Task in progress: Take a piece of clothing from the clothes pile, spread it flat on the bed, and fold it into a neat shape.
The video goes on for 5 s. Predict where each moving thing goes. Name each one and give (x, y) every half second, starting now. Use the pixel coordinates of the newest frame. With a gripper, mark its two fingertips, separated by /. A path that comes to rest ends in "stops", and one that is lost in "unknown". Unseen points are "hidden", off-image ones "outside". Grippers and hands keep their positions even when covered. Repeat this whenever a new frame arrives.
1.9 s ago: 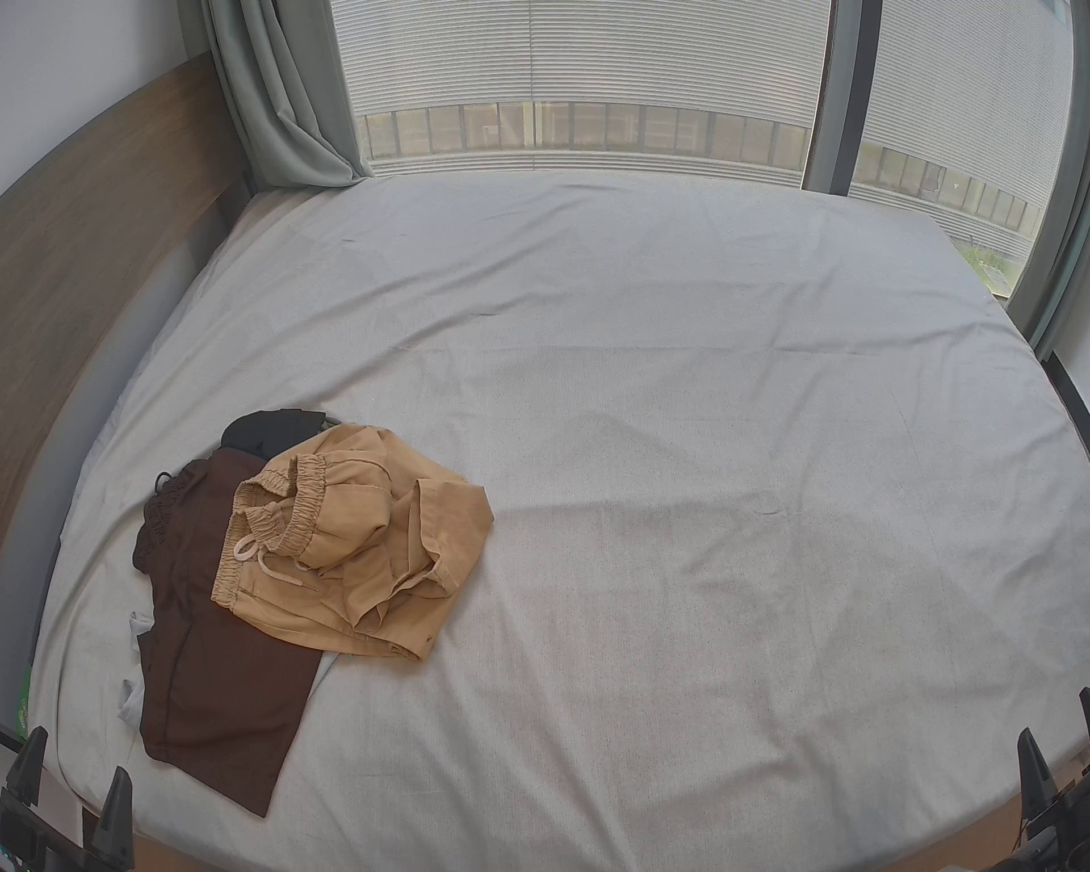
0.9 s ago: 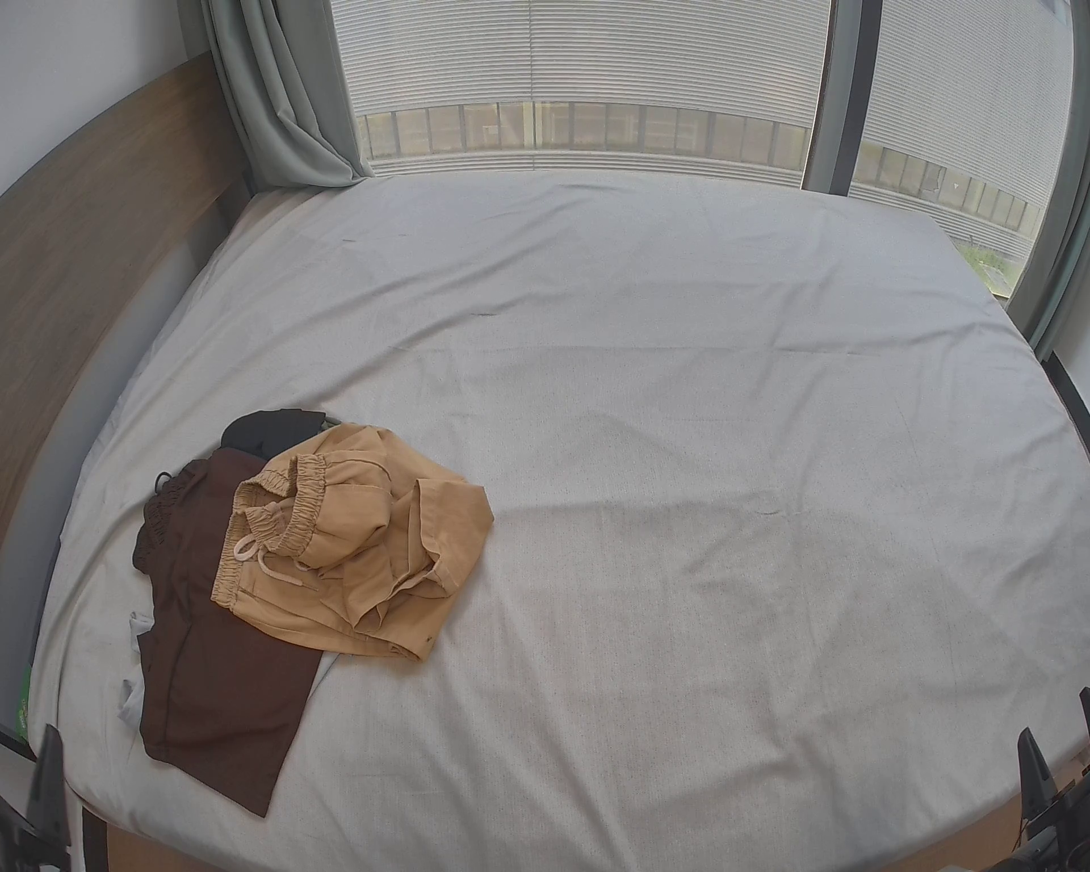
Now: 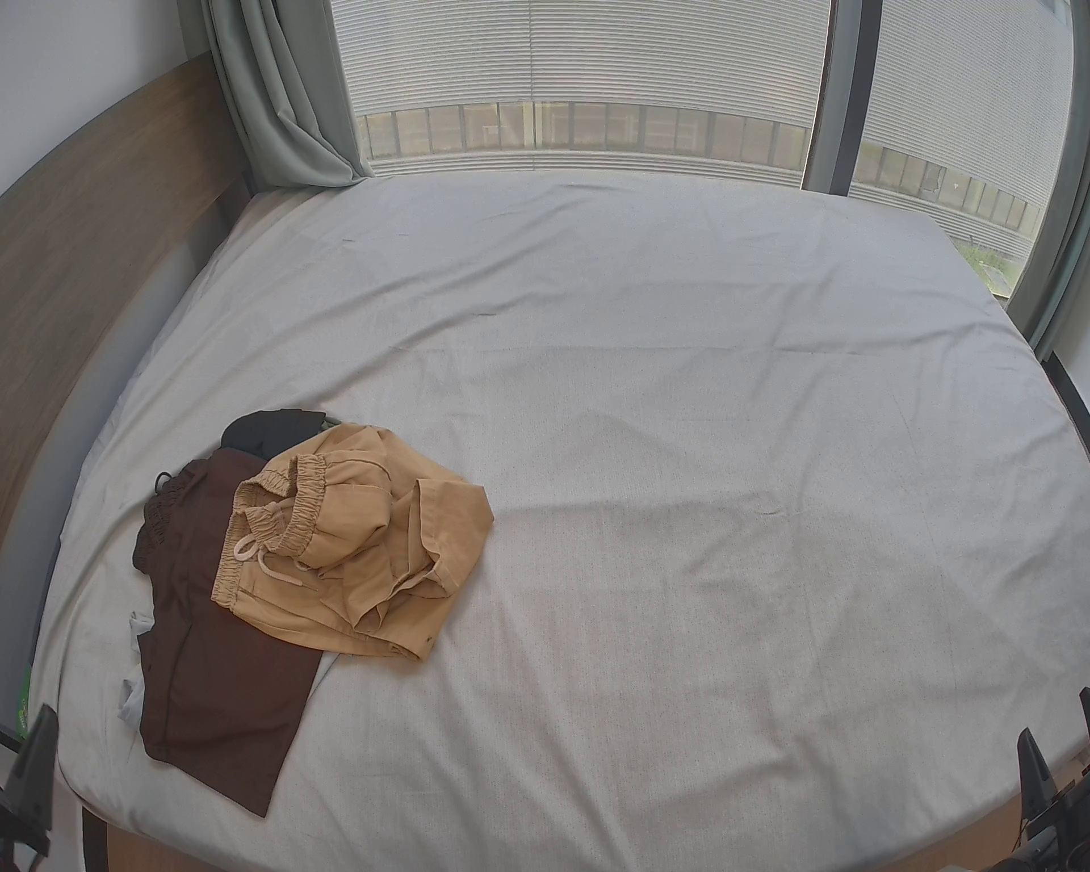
robot's left gripper: outside/(50, 709) outside/(48, 560) (36, 496)/(86, 474) (90, 472)/(143, 452) (137, 484)/(195, 465) (184, 474)/(243, 454) (226, 467)/(284, 447) (257, 468)/(316, 449) (289, 479)/(347, 462) (317, 476)/(375, 461) (332, 475)/(372, 464)

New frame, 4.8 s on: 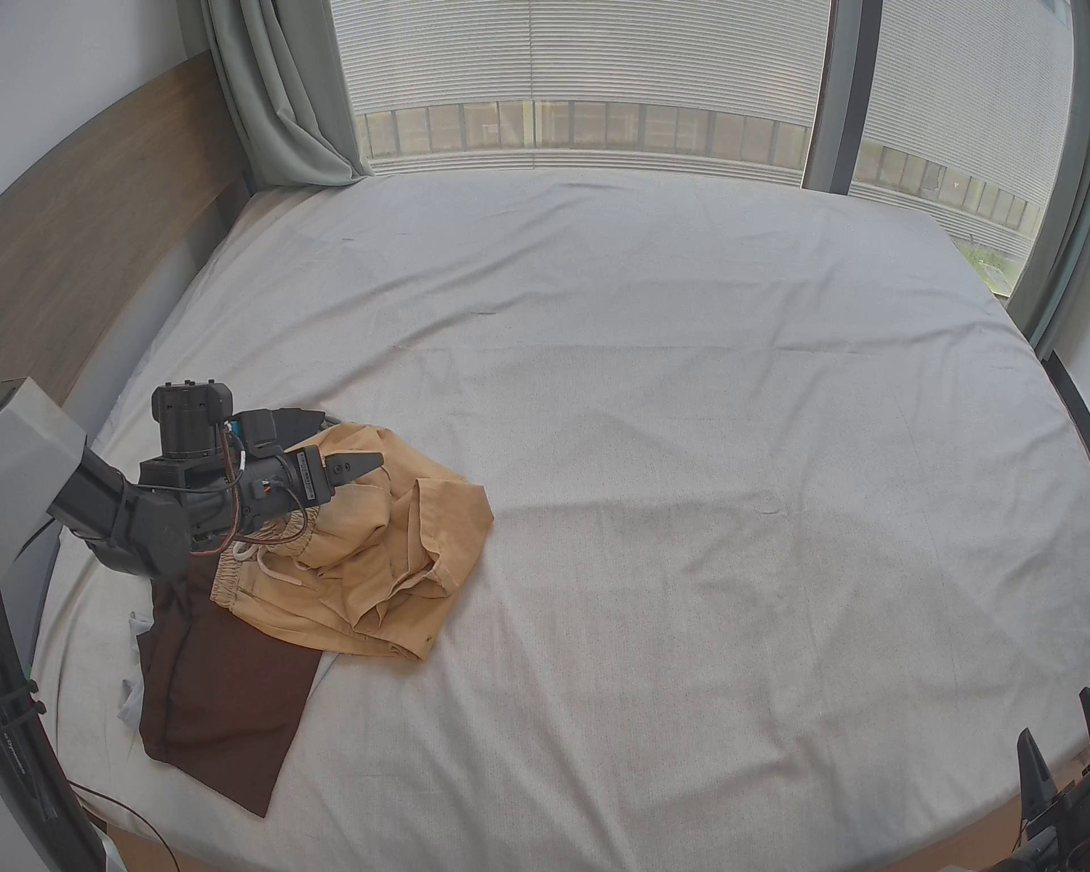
tan drawstring shorts: (353, 543) (353, 541) (354, 538) (358, 536) (365, 535) (372, 533) (399, 536) (443, 555) (499, 578) (565, 602) (713, 550)
robot's left gripper: (323, 477)/(381, 462) (350, 476)/(353, 475) (341, 458)/(344, 456) (335, 459)/(339, 457) (352, 437)/(356, 436) (387, 428)/(390, 425) (425, 419)/(429, 416) (511, 440)/(515, 435) (620, 468)/(625, 465) (735, 515)/(741, 512) (855, 438)/(861, 432)

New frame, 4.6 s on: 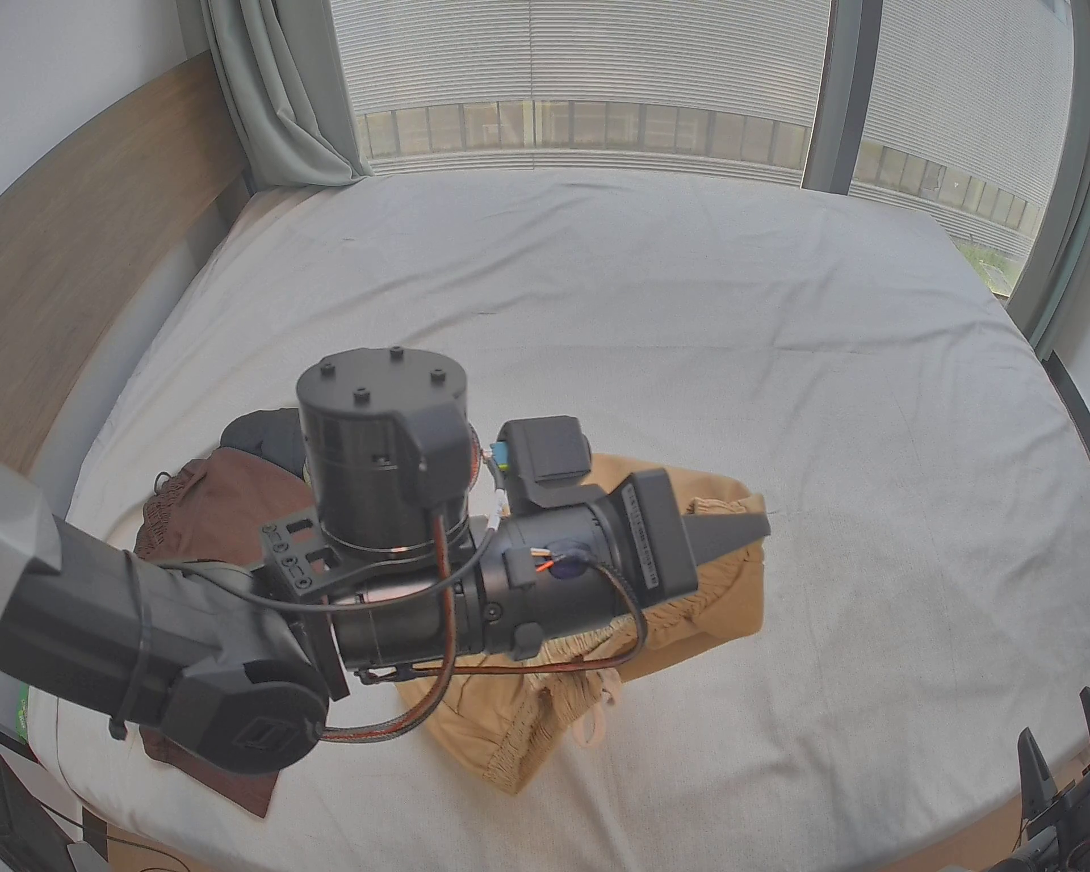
tan drawstring shorts: (579, 606) (747, 536) (774, 479) (669, 525) (613, 575) stops
robot's left gripper: (758, 530)/(763, 527) (889, 370)/(895, 363) (832, 39)/(833, 28) (611, 405)/(614, 400) (521, 522)/(524, 520) (447, 536)/(451, 536) (445, 526)/(448, 525) (445, 538)/(449, 538) (442, 544)/(446, 544) (439, 536)/(443, 537) (447, 530)/(451, 531)
robot's right gripper: (1027, 729)/(1084, 690) (1027, 729)/(1084, 690) (1027, 729)/(1084, 690) (1027, 729)/(1084, 690) (1027, 729)/(1084, 690) (1026, 730)/(1084, 690) (1026, 730)/(1084, 690) (1025, 731)/(1083, 690) (1025, 731)/(1083, 690) (1025, 731)/(1083, 690) (1074, 681)/outside

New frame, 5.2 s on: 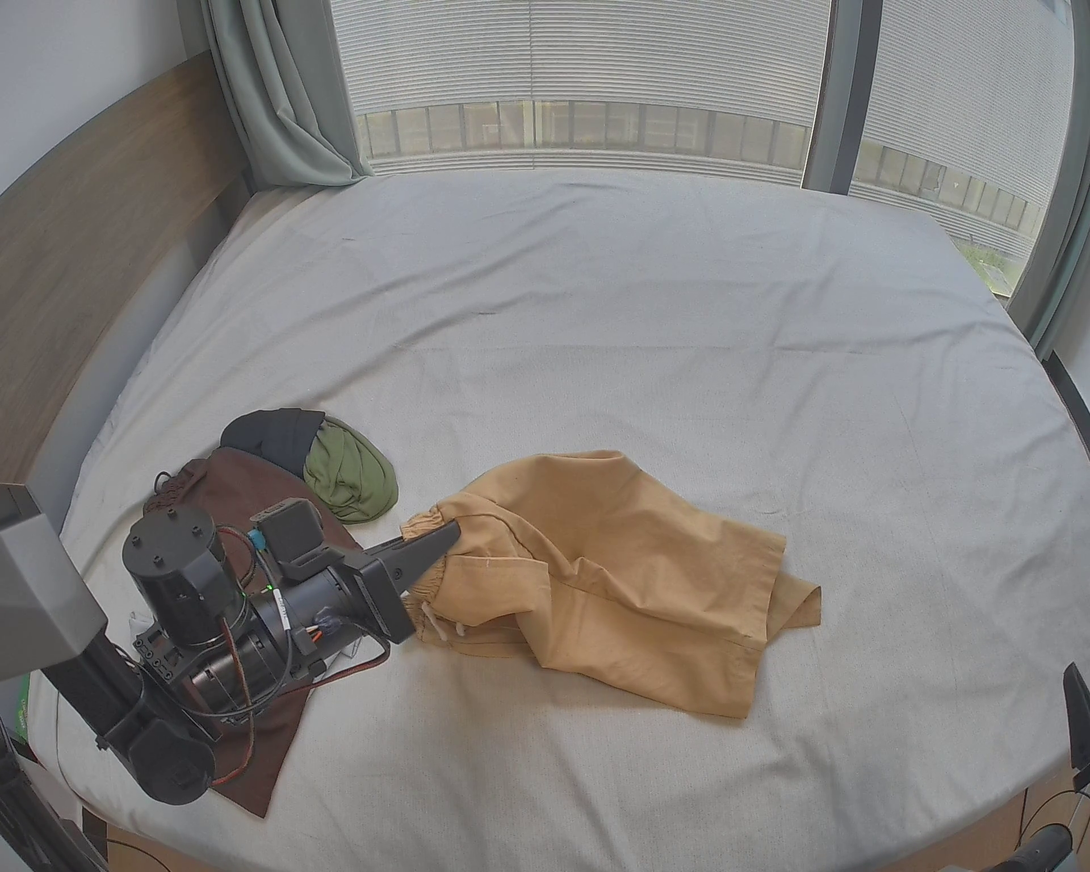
tan drawstring shorts: (610, 582) (608, 582) (605, 582) (599, 581) (596, 584) (596, 586) (596, 586) (596, 586) (596, 586) (592, 581) (580, 567)
robot's left gripper: (451, 530)/(455, 531) (450, 522)/(454, 523) (439, 511)/(442, 511) (413, 499)/(416, 499) (407, 510)/(410, 510) (408, 519)/(411, 519) (407, 519)/(410, 518) (407, 519)/(410, 518) (408, 518)/(411, 518) (412, 509)/(415, 509) (400, 475)/(403, 475)
robot's right gripper: (1072, 664)/outside (1030, 623)/(1058, 595) (925, 544)/(958, 532) (839, 549)/(875, 546) (782, 581)/(825, 580) (750, 609)/(795, 611) (730, 625)/(775, 628) (696, 629)/(739, 636) (682, 628)/(724, 634) (704, 625)/(707, 625) (731, 559)/(733, 559)

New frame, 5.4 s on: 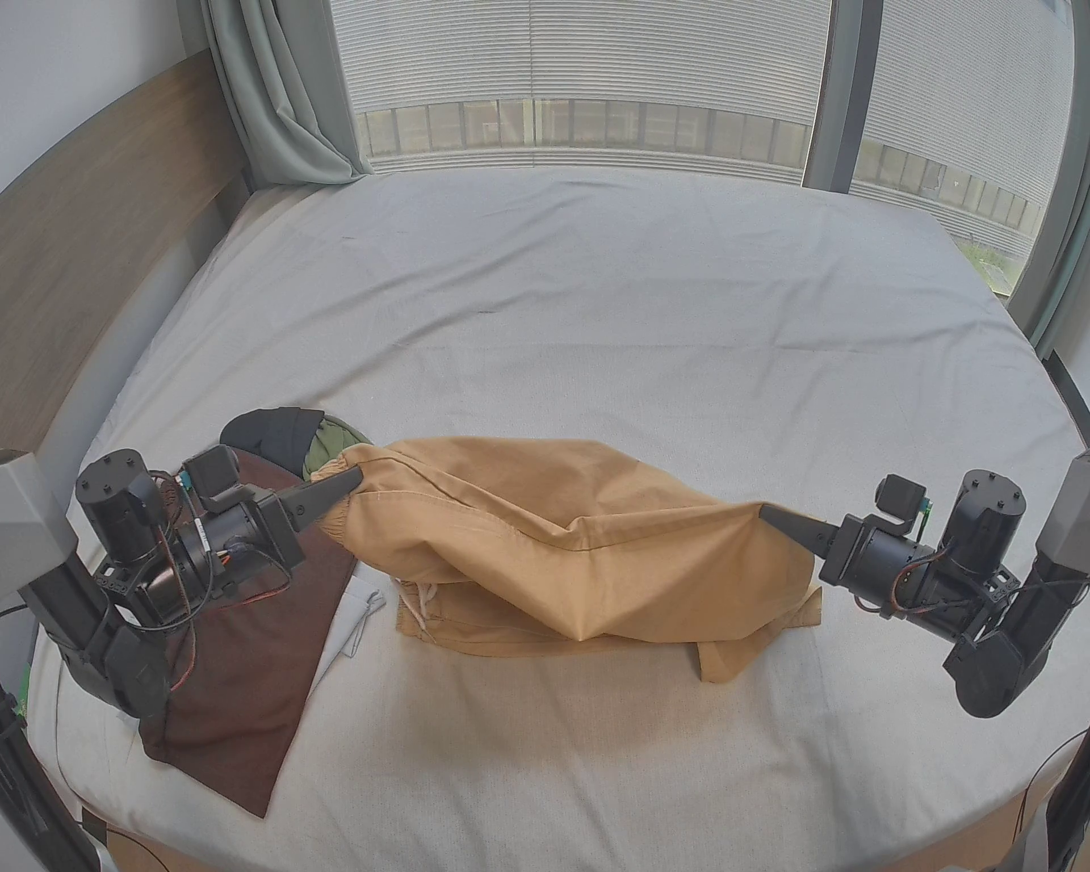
tan drawstring shorts: (571, 555) (569, 546) (581, 538) (590, 527) (593, 518) (593, 510) (590, 502) (586, 497) (584, 496) (580, 504) (581, 525)
robot's left gripper: (358, 475)/(360, 475) (327, 452)/(329, 452) (337, 447)/(338, 446) (348, 432)/(351, 431) (349, 423)/(351, 422) (351, 422)/(354, 421) (351, 379)/(353, 378) (379, 376)/(381, 375) (387, 375)/(389, 374) (383, 368)/(387, 365) (375, 413)/(411, 382)
robot's right gripper: (764, 508)/(765, 509) (796, 464)/(797, 465) (819, 433)/(820, 434) (837, 417)/(837, 419) (843, 411)/(844, 412) (842, 409)/(843, 410) (820, 365)/(821, 366) (787, 353)/(788, 354) (762, 335)/(763, 336) (742, 334)/(748, 338) (731, 365)/(760, 388)

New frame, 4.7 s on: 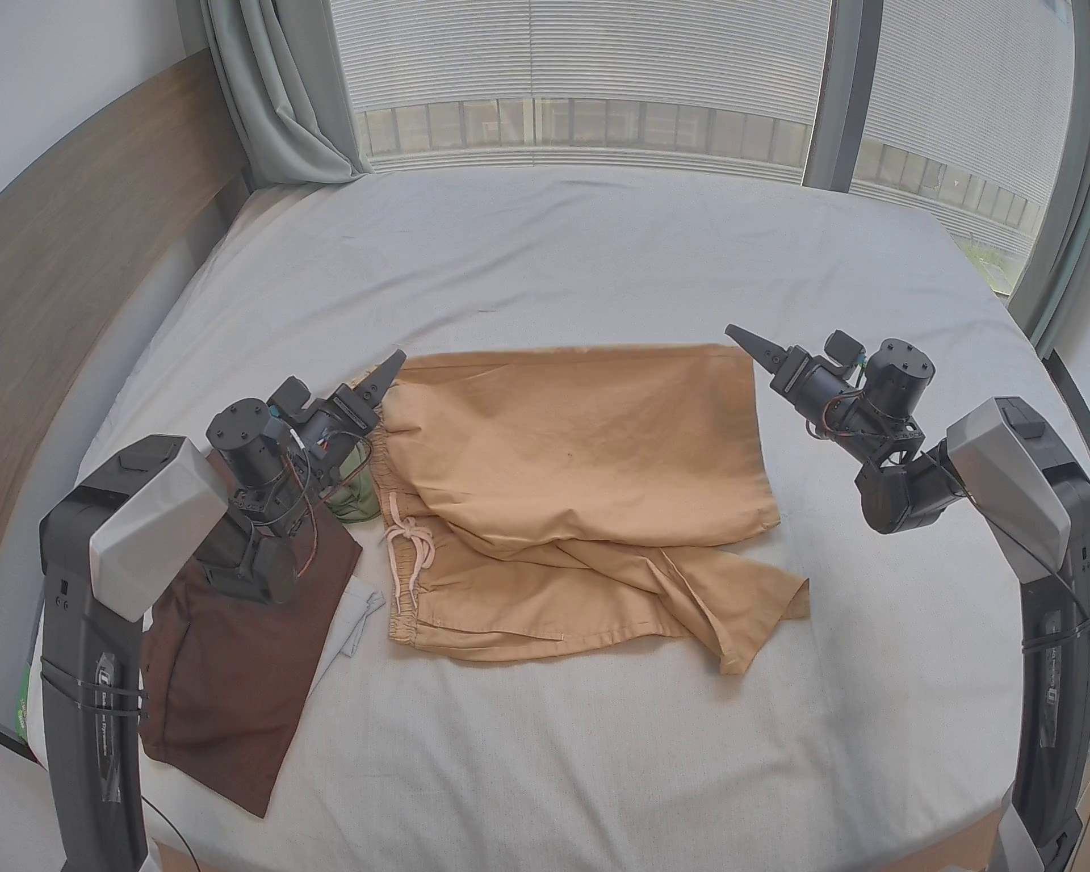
robot's left gripper: (377, 382)/(404, 359) (371, 433)/(407, 400) (344, 470)/(378, 442) (288, 466)/(321, 480) (300, 527)/(338, 569) (312, 545)/(352, 590) (318, 550)/(357, 596) (322, 552)/(361, 598) (322, 550)/(361, 597) (323, 550)/(362, 596) (331, 550)/(370, 597)
robot's right gripper: (730, 328)/(755, 349) (736, 384)/(766, 406) (732, 454)/(768, 458) (728, 514)/(773, 491) (713, 603)/(760, 556) (706, 654)/(750, 606) (698, 672)/(742, 627) (724, 639)/(728, 636) (730, 606)/(734, 603) (751, 509)/(754, 507) (750, 468)/(754, 466)

